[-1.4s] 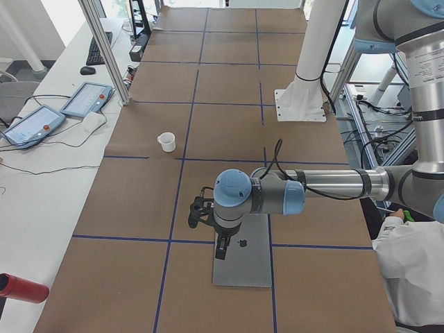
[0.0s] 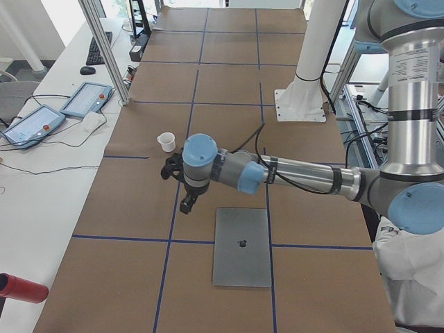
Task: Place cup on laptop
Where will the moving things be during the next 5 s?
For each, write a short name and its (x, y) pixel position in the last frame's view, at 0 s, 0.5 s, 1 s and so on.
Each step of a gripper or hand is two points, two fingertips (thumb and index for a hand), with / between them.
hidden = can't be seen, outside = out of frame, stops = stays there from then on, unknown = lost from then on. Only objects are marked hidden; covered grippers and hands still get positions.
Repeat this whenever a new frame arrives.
white cup with handle: (167, 142) (167, 142) (167, 142) (167, 142) (167, 141) (165, 139) (165, 139) (173, 155) (210, 192) (225, 221) (235, 239)
black robot gripper: (181, 211)/(187, 214) (155, 159)/(163, 162) (151, 150)/(160, 153) (150, 144)/(158, 148) (149, 140)/(157, 143) (151, 138)/(155, 140) (152, 140)/(154, 141) (159, 156)/(161, 157) (195, 194)/(196, 196) (210, 226)/(212, 228) (218, 246)/(221, 248)
human hand on the left: outside (396, 212)/(394, 209) (397, 212)/(395, 209) (397, 212)/(395, 209) (396, 211)/(394, 208) (391, 208)/(387, 205) (387, 206)/(382, 203) (391, 206)/(386, 204) (404, 203)/(403, 198) outside outside

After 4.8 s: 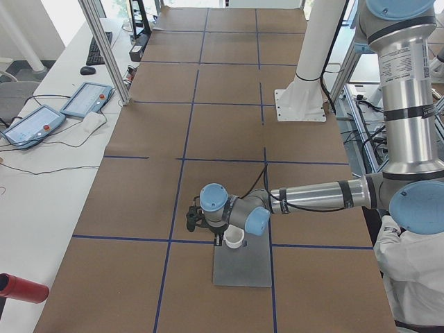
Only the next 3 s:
black robot gripper: (218, 243)/(220, 246) (218, 249)/(221, 250) (218, 254)/(223, 255) (213, 258)/(219, 259) (210, 260)/(217, 261) stops

